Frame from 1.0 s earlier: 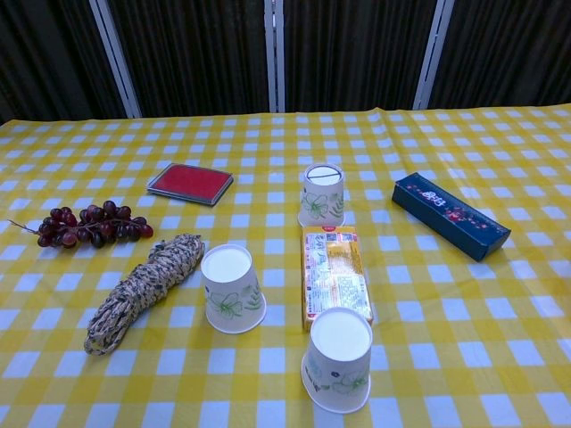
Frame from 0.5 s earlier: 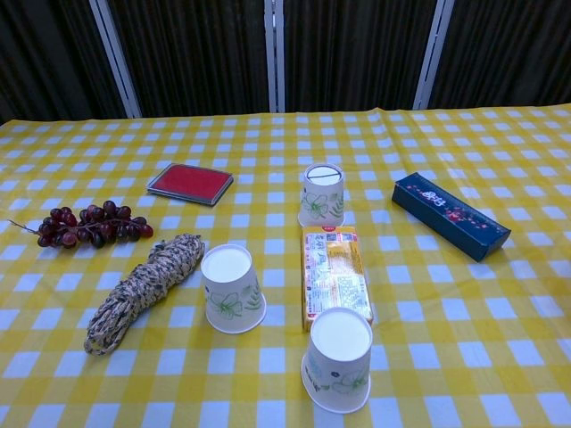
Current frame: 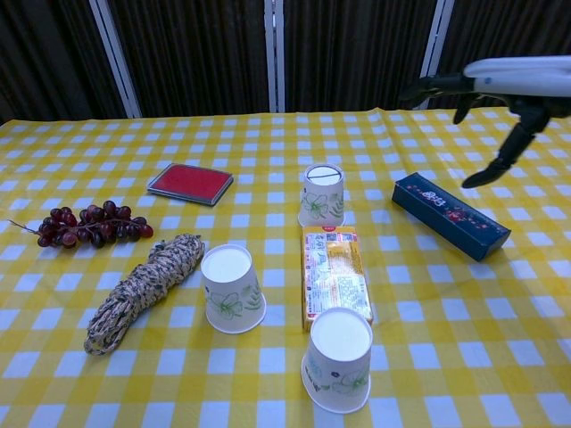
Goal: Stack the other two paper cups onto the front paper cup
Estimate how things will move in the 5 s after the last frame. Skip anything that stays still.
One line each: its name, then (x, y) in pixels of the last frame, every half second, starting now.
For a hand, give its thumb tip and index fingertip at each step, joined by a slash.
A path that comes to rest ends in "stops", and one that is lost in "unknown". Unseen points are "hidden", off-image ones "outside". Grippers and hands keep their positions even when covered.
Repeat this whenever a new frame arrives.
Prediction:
white paper cup with black-marked base: (322, 198) (322, 198) (322, 198) (321, 188) (367, 152) (429, 265) (380, 292) (351, 312) (339, 351) stops
right robot hand: (463, 185)/(400, 97) (344, 181)/(295, 114) (327, 192)/(294, 151) (322, 180)/(296, 152) (380, 143)/(335, 104) (468, 271)/(385, 226) (415, 301)/(332, 259) (381, 322)/(299, 278) (434, 366)/(269, 258) (532, 260)/(441, 156) outside

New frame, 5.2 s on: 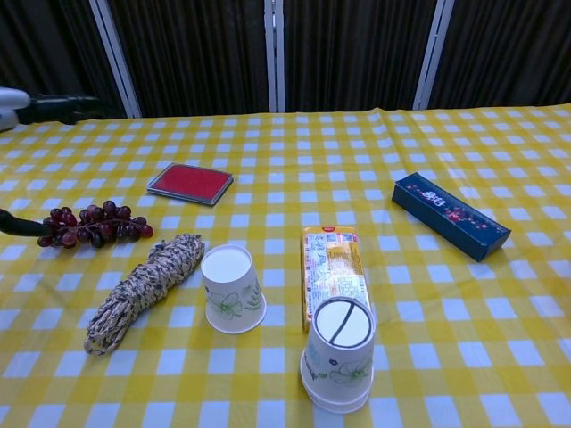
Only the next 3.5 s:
white paper cup with green floral print: (232, 289) (232, 289) (230, 284) (242, 259) (274, 240) (308, 276) (332, 305) (338, 340)
left robot hand: (50, 231)/(118, 112) (202, 292)/(292, 215) (212, 293)/(268, 245) (224, 267)/(258, 230) (250, 248)/(292, 203) (280, 286)/(334, 239) (299, 313)/(370, 267) (282, 294)/(404, 201)

